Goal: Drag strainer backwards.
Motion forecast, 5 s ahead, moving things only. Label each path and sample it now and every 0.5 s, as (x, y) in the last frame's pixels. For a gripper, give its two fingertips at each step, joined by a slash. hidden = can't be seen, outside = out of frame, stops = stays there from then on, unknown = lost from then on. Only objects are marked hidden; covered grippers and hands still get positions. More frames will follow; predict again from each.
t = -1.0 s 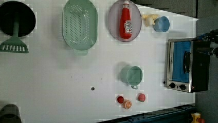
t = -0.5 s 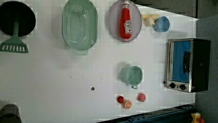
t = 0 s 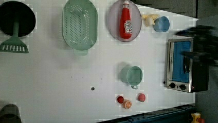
green oval strainer: (80, 23) (80, 23) (80, 23) (80, 23) (81, 29) (83, 38) (84, 47) (84, 56) (84, 66) (84, 77) (83, 88)
black robot gripper: (174, 34)/(181, 53) (108, 43)/(118, 61) (91, 33)/(96, 52) (81, 28)/(82, 47) (78, 33)/(80, 51) (74, 41)/(77, 58) (75, 50)/(79, 67) (76, 60)/(79, 77) (76, 70)/(78, 87) (75, 81)/(77, 98) (73, 91)/(75, 108)

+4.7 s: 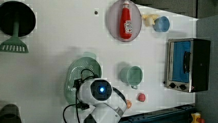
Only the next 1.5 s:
green oval strainer: (83, 83) (83, 91) (82, 96) (82, 97)
black robot gripper: (73, 86)/(75, 104) (73, 94)/(76, 111) (70, 98)/(74, 115) (80, 82)/(85, 101)

